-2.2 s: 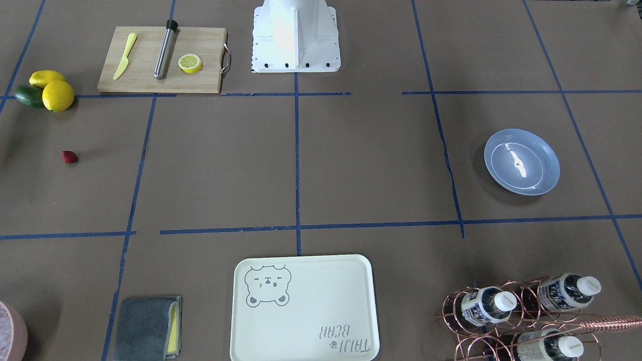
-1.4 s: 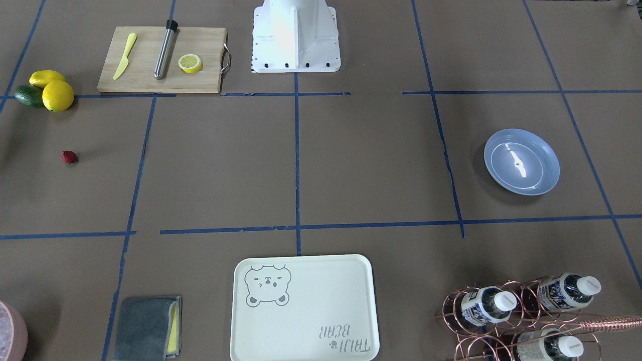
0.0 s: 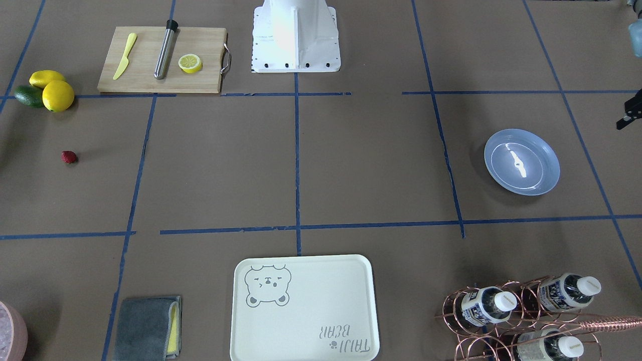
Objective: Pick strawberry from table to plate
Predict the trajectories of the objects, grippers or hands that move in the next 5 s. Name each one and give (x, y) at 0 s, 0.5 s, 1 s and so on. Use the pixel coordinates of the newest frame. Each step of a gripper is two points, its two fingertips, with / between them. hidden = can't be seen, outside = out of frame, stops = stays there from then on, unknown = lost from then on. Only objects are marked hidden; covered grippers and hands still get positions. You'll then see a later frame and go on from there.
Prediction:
blue plate: (522, 161) (522, 161) (522, 161) (522, 161) (522, 161) (522, 161) (522, 161) (509, 163) (496, 165) (451, 163) (386, 158)
robot's left gripper: outside/(617, 128) (607, 159)/(576, 147) (581, 165)/(551, 155) (576, 170)/(547, 160) (571, 171)/(543, 162) (566, 172)/(540, 163) (562, 172)/(539, 164) (554, 170)/(543, 167) (540, 171)/(536, 169) (505, 163)/(503, 162) (422, 150)/(420, 150)

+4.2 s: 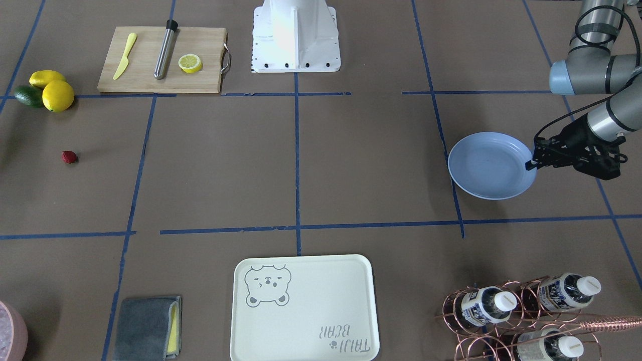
blue plate: (492, 165) (427, 161) (362, 156) (304, 153) (301, 154) (298, 156) stops
robot's left gripper: (530, 169)/(528, 168) (477, 158)/(475, 158) (386, 147)/(385, 146) (339, 151)/(337, 151) (331, 154)/(329, 154) (331, 155)/(329, 155) (332, 155)/(329, 155) (342, 156)/(324, 152) (359, 156)/(336, 149) stops
robot's right gripper: outside outside outside outside outside outside outside outside (15, 139)/outside (70, 150)/(35, 154) (82, 153)/(47, 156)

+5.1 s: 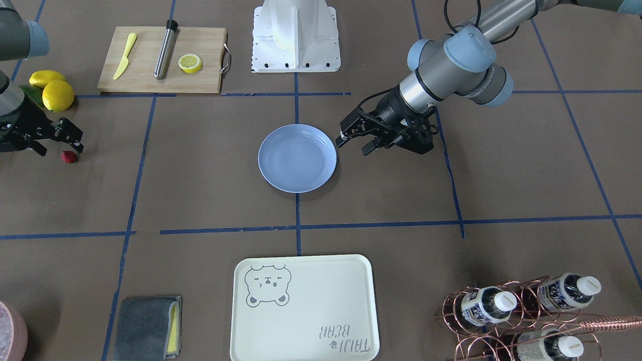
red strawberry: (69, 157) (69, 157) (69, 157) (71, 157) (89, 150) (152, 145) (238, 141) (282, 145) (303, 154) (302, 156) (300, 158)
robot's left gripper: (362, 153)/(338, 145) (364, 153)/(340, 145) (364, 153)/(340, 145) (365, 153)/(340, 145) (365, 151)/(340, 143) (386, 147)/(363, 140) (452, 148)/(428, 139) (529, 141)/(502, 129) (538, 141)/(510, 128) stops
robot's right gripper: (81, 154)/(48, 156) (82, 157)/(52, 159) (84, 160)/(57, 162) (78, 162)/(66, 163) (90, 153)/(78, 154) (163, 152)/(152, 153) (250, 147)/(238, 147) (308, 152)/(296, 151) (311, 162)/(300, 161) (306, 165)/(294, 163) (304, 166)/(293, 164)

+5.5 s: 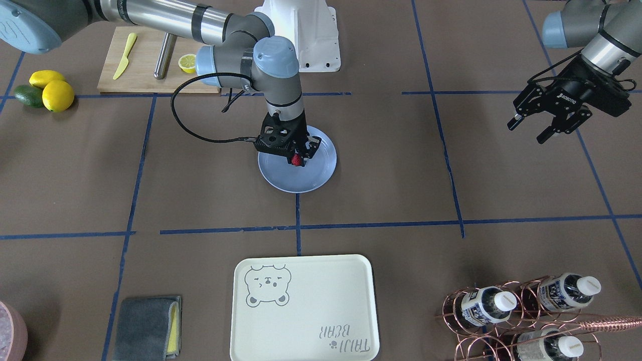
robot's left gripper: (538, 141)/(510, 129) (537, 142)/(510, 129) (537, 141)/(509, 129) (538, 141)/(510, 128) (547, 141)/(519, 128) (605, 145)/(574, 131) outside/(641, 135) outside outside outside outside
robot's right gripper: (303, 166)/(292, 164) (302, 166)/(291, 164) (308, 165)/(285, 161) (312, 158)/(280, 152) (253, 129)/(218, 127) (133, 132)/(93, 134) (16, 130)/outside outside outside stops

